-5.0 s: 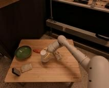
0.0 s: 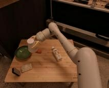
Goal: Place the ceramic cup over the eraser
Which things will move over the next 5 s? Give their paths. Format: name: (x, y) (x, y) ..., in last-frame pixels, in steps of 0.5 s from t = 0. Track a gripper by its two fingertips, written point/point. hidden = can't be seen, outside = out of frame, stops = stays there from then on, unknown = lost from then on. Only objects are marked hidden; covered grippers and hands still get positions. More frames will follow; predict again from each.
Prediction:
white ceramic cup: (32, 46) (31, 47) (30, 48) (28, 49) (27, 50) (26, 51) (24, 52) (23, 53) (22, 54) (21, 55) (19, 56)
robot's right gripper: (29, 47)/(28, 45) (28, 47)/(26, 45) (26, 47)/(25, 45) (24, 49)/(23, 47) (24, 51)/(23, 48) (22, 51)/(21, 49) (21, 53)/(20, 51) (21, 55)/(20, 52) (18, 56)/(17, 53) (17, 58)/(15, 55) (17, 58)/(16, 55)

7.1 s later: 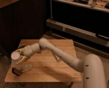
white ceramic cup: (17, 59) (16, 61) (13, 63) (13, 64) (13, 64) (14, 64) (14, 64) (13, 65) (11, 65) (10, 66) (9, 65)
robot's right gripper: (14, 60)/(13, 57) (13, 62)/(12, 59) (10, 64)/(9, 61) (7, 66)/(5, 63) (8, 65)/(7, 63) (10, 65)/(9, 62) (10, 65)/(9, 63) (9, 66)/(8, 64) (7, 66)/(6, 64) (5, 67)/(4, 65) (4, 67)/(3, 65)

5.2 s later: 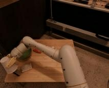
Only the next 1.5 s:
robot's right gripper: (4, 66)/(3, 65) (3, 65)/(2, 63) (4, 67)/(2, 62) (7, 69)/(3, 59)

